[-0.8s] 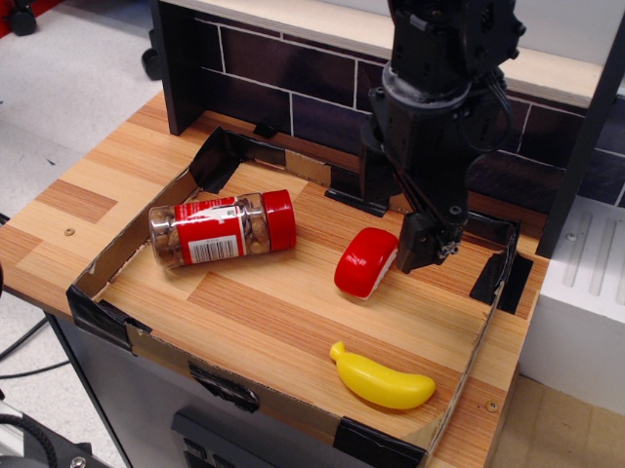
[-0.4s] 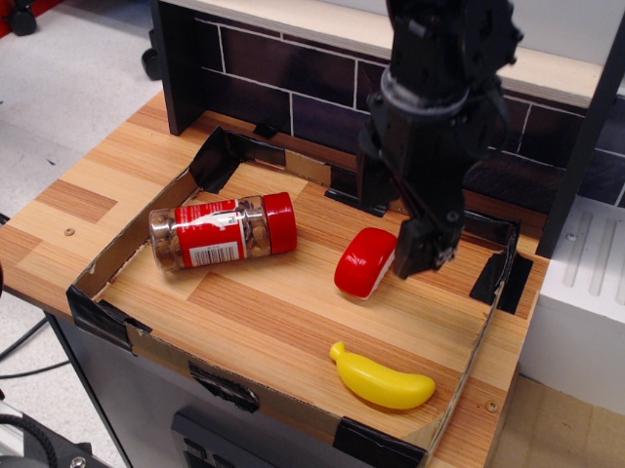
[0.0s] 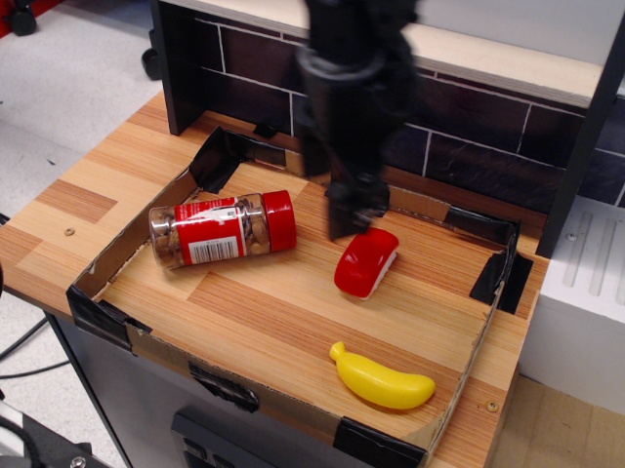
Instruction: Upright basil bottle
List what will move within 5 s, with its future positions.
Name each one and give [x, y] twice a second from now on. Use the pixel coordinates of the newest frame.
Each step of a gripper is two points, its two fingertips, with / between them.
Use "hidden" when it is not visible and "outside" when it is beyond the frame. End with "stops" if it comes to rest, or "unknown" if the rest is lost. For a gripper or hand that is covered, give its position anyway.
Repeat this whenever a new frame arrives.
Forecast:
red-capped spice bottle: [223, 229] [223, 229] [222, 227] [221, 224] [220, 222] [220, 224] [211, 233] [222, 208] [257, 196] [270, 189] [268, 187]
black robot gripper: [346, 235]/[314, 175] [316, 229]/[288, 173] [298, 232]/[273, 178] [301, 241]/[276, 189] [305, 245]/[282, 195] [306, 248]/[284, 199] [299, 250]/[277, 200] [302, 207]/[277, 159] [306, 182]/[281, 135] [301, 161]/[275, 115] [291, 142]/[262, 98]

